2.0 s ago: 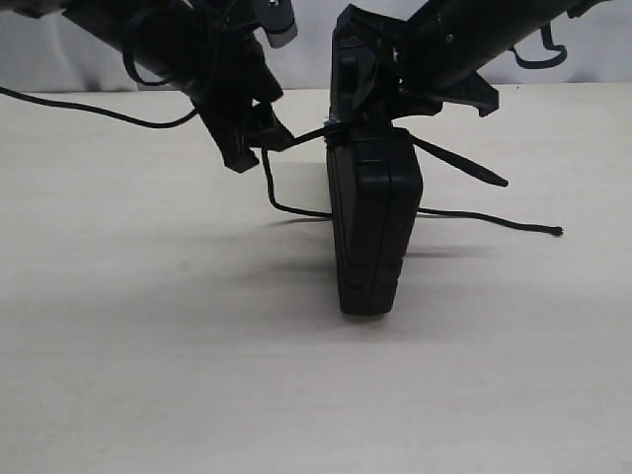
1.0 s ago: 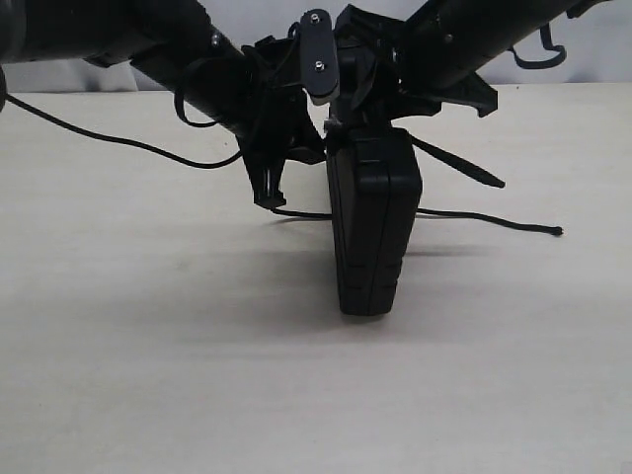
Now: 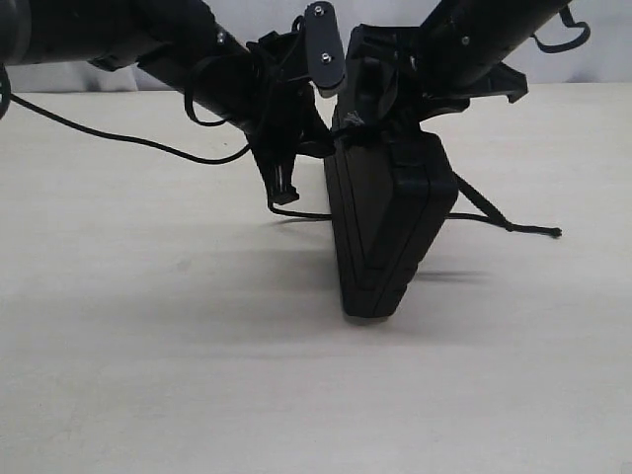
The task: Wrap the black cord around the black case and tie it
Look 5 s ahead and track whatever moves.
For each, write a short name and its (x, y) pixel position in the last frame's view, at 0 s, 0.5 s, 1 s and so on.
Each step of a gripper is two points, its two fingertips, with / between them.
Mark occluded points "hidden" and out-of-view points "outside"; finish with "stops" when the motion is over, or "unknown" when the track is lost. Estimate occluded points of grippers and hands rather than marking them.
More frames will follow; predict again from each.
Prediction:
black plastic case: (382, 191) (383, 191) (378, 190) (376, 190) (376, 191) (376, 191) (354, 192) (325, 195) (340, 228) (350, 255) (346, 259)
black cord: (395, 186) (397, 185) (391, 185) (390, 184) (389, 186) (389, 188) (380, 193) (370, 197) (380, 219) (382, 234) (377, 235)
robot's left gripper: (330, 147)/(330, 149) (354, 134)/(354, 136) (336, 114)/(348, 161) (310, 147)/(311, 149) (313, 158)/(313, 159) (313, 165)/(313, 167) (302, 133)/(320, 191) (180, 14)/(229, 59) (142, 54)/(190, 92) (143, 58)/(189, 98) (149, 67)/(196, 103)
robot's right gripper: (375, 117)/(398, 123) (373, 117)/(396, 123) (360, 118)/(383, 123) (356, 118)/(380, 124) (358, 120)/(380, 125) (351, 121)/(374, 126) (353, 122)/(376, 125) (310, 130)/(333, 131) (262, 266)/(276, 263) (246, 245)/(297, 225) (337, 258)/(392, 229)

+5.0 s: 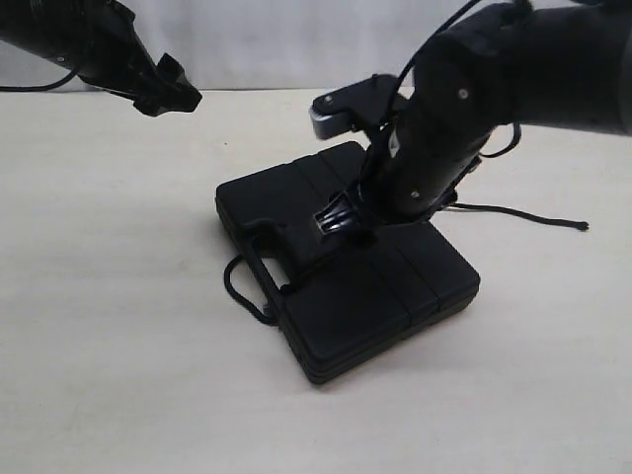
black plastic case: (346, 259) (346, 259) (346, 259) (346, 259) (346, 259) (346, 259) (346, 259) (303, 254) (296, 254) stops
black cord: (377, 235) (377, 235) (377, 235) (375, 209) (376, 207) (385, 225) (385, 225) (381, 232) stops
robot's left gripper: (149, 66)/(196, 103) (148, 65)/(196, 102) (149, 68)/(196, 104) (150, 67)/(198, 103) (154, 76)/(200, 112) (183, 92)/(223, 127) (255, 137)/(274, 188) (244, 147)/(257, 202) (302, 176)/(303, 239) (309, 193)/(311, 254) (308, 185)/(311, 246)
robot's right gripper: (339, 251)/(395, 223) (364, 221)/(422, 218) (370, 217)/(391, 218) (385, 132)/(389, 132) (382, 125)/(412, 124) (458, 146)/(506, 150) (493, 242)/(498, 243) (400, 283)/(404, 283) (497, 236)/(508, 235) (505, 230)/(529, 233) (475, 214)/(497, 217)

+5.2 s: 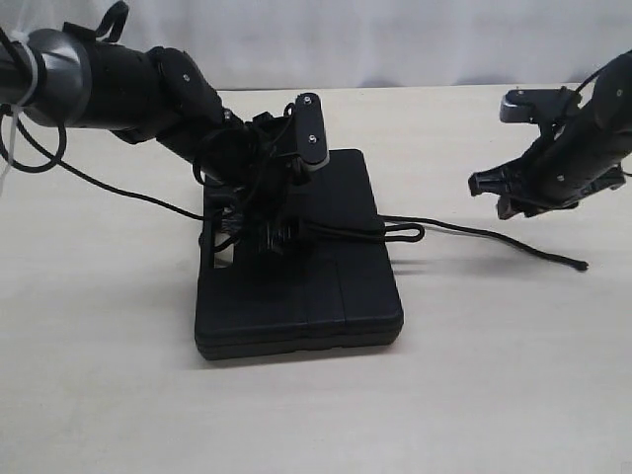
black cord: (380, 233) (380, 233) (381, 232) (381, 232) (381, 232) (381, 231) (368, 229) (349, 227) (347, 228) (343, 225) (337, 222)
robot's right gripper: (496, 211)/(522, 209) (487, 254)/(520, 230) (512, 251)/(515, 248) (529, 255)/(529, 251) (556, 215)/(580, 214) (542, 228)/(568, 263) (516, 203)/(523, 208) (408, 167)/(423, 169) (442, 190)/(482, 192) (439, 196)/(461, 204) (442, 188)/(446, 189)

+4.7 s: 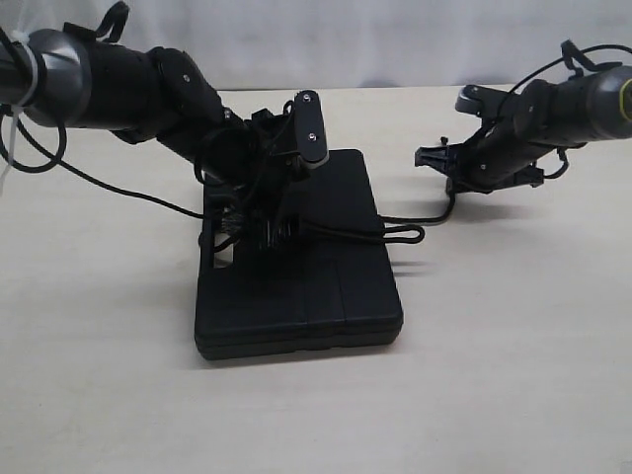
black cord: (341, 222) (334, 221) (331, 217) (331, 217) (331, 199) (331, 195) (331, 195) (328, 187) (325, 176) (322, 165) (319, 163)
robot's left gripper: (308, 181)/(311, 242) (308, 181)/(312, 243) (305, 175)/(308, 237) (302, 181)/(308, 241) (300, 207)/(301, 211) (268, 138)/(289, 150) (256, 194)/(262, 219) (244, 183)/(251, 231) (265, 179)/(266, 181) (263, 150)/(264, 151) (264, 150)/(265, 151)
robot's right gripper: (445, 200)/(449, 200) (425, 193)/(428, 192) (420, 190)/(423, 189) (420, 191)/(423, 190) (420, 191)/(423, 190) (420, 191)/(423, 190) (425, 163)/(428, 162) (431, 180)/(434, 179) (435, 199)/(438, 198) (418, 180)/(421, 179) (391, 178)/(394, 176)

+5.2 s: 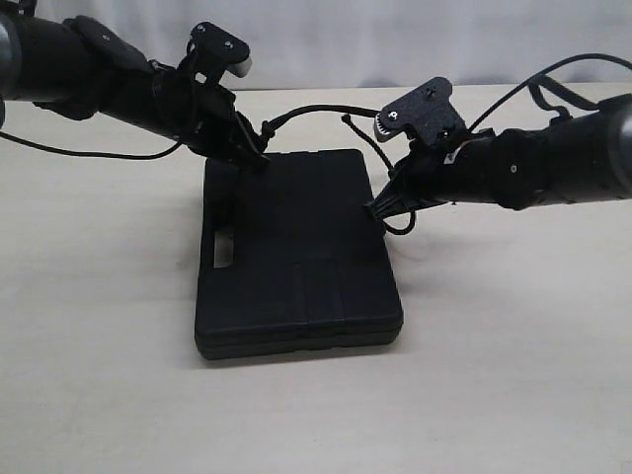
black cord: (318, 163) (319, 163) (320, 162) (318, 166) (327, 177) (346, 193) (343, 193) (340, 191) (332, 180) (316, 164) (308, 166)
robot's left gripper: (261, 146)/(263, 147) (265, 152)/(267, 154) (274, 161)/(275, 162) (287, 184)/(288, 185) (278, 190)/(279, 192) (279, 187)/(279, 189) (279, 187)/(279, 188) (279, 187)/(279, 188) (284, 176)/(285, 178) (288, 156)/(289, 157) (284, 172)/(285, 173)
robot's right gripper: (393, 177)/(396, 175) (402, 171)/(405, 169) (402, 161)/(406, 159) (386, 162)/(390, 160) (360, 168)/(363, 166) (471, 193)/(516, 199) (422, 222)/(460, 236) (432, 210)/(467, 222) (443, 199)/(446, 199) (417, 186)/(420, 185) (402, 173)/(405, 171)

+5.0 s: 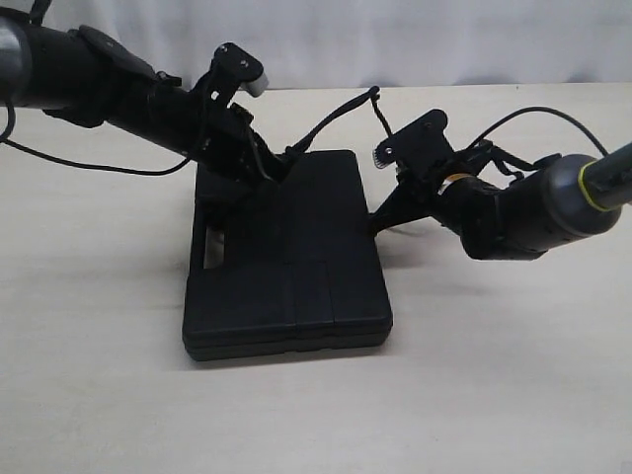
black cord: (308, 166) (306, 170) (308, 184) (304, 180) (300, 176) (298, 173) (296, 174) (300, 185) stops
robot's left gripper: (284, 172)/(285, 173) (276, 180)/(277, 182) (280, 212)/(280, 213) (271, 172)/(282, 209) (263, 121)/(301, 128) (288, 127)/(323, 131) (318, 130)/(320, 130) (324, 128)/(325, 129) (329, 108)/(330, 109) (338, 104)/(339, 104) (343, 105)/(343, 105)
robot's right gripper: (402, 173)/(405, 171) (377, 169)/(380, 167) (377, 168)/(380, 166) (369, 154)/(372, 152) (336, 152)/(339, 149) (316, 162)/(318, 159) (314, 167)/(316, 164) (337, 194)/(358, 158) (355, 166)/(381, 131) (330, 160)/(360, 128) (307, 160)/(328, 139)

